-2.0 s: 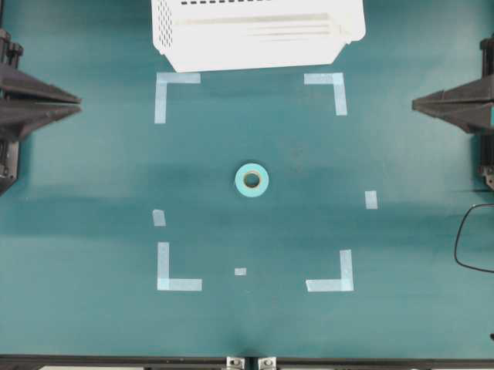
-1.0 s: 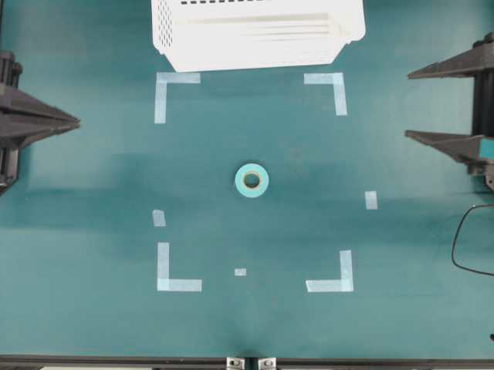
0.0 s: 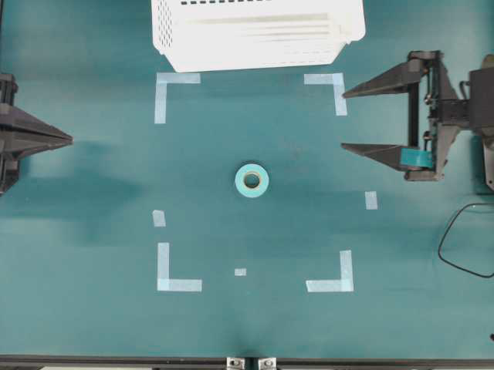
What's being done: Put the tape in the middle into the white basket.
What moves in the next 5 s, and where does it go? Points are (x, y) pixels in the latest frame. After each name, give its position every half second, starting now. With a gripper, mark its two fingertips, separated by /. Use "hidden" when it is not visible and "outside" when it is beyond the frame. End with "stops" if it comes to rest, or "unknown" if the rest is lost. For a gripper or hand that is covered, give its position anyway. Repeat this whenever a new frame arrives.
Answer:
robot's right gripper: (351, 150)/(350, 90) (327, 164)/(326, 107) (307, 175)/(306, 120) (294, 183)/(293, 130) (280, 191)/(279, 140) (272, 195)/(272, 146) (263, 198)/(263, 150) (256, 201)/(257, 154) (254, 201)/(256, 155) (250, 201)/(252, 156) (249, 200)/(253, 156)

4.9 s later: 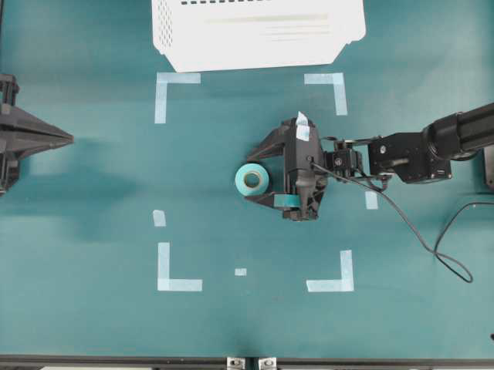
teal tape roll: (252, 180) (252, 177) (253, 172) (254, 167) (257, 158) (259, 148) (263, 118) (271, 60) (284, 16) hidden hidden
robot's right gripper: (249, 200)/(252, 155) (249, 193)/(251, 162) (250, 191)/(252, 158) (250, 187)/(252, 152) (254, 178)/(255, 140) (255, 165)/(257, 125) (256, 154)/(259, 115) (263, 65)/(276, 32) (273, 29)/outside outside (282, 1)/outside

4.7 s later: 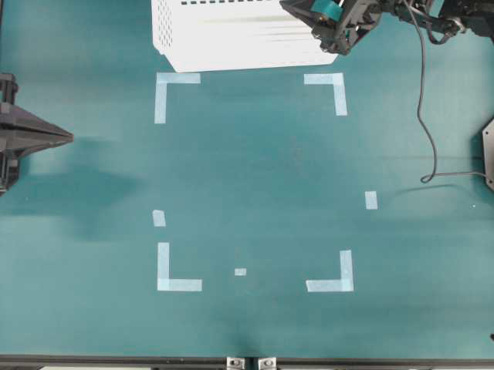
robot's right gripper: outside (280, 3)/outside (276, 20)/outside (290, 93)/(301, 39) (317, 152)/(318, 94) (366, 170)/(361, 110) (429, 165)/(421, 105) (436, 168)/(430, 111) (434, 171)/(430, 118) (435, 173)/(433, 123) (433, 171)/(430, 118)

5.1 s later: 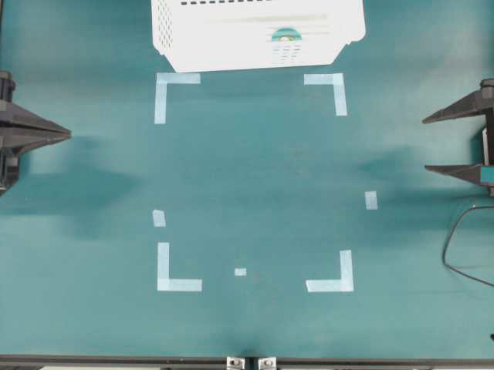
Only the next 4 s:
robot's right gripper: (433, 173)/(430, 119) (435, 174)/(431, 120) (436, 175)/(431, 121) (436, 177)/(431, 123) (438, 182)/(431, 129) stops

